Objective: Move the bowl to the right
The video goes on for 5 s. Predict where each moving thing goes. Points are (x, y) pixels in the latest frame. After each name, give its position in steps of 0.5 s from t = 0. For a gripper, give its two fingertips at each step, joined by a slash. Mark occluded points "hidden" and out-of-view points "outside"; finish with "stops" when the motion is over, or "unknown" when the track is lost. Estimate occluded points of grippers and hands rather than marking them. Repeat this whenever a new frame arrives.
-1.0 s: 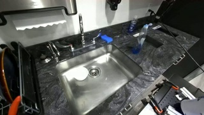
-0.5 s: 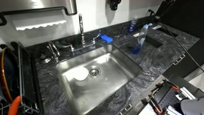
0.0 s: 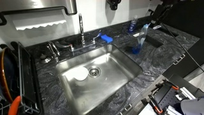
gripper: (157, 24)/(151, 27) (145, 38)/(136, 40) (129, 56)/(119, 60) (121, 62)/(111, 66) (120, 61)/(110, 66) (113, 60)/(105, 65) (105, 62)/(96, 67) (100, 65)/(91, 69) (98, 68)/(88, 73) (95, 70)/(85, 74) (95, 70)/(85, 73)

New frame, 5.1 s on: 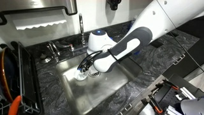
white bowl: (81, 73) (81, 73) (81, 73) (81, 74) (80, 75) (81, 74) (86, 73) (93, 71) (95, 71) stops
gripper: (94, 70)/(84, 73) (94, 70)/(84, 73) (93, 71)/(84, 74) (90, 73)/(86, 74) (87, 73)/(86, 73) (88, 71)/(87, 72) (92, 71)/(91, 71) (100, 70)/(100, 70) (102, 69)/(101, 69) (102, 69)/(101, 69) (102, 68)/(97, 69)

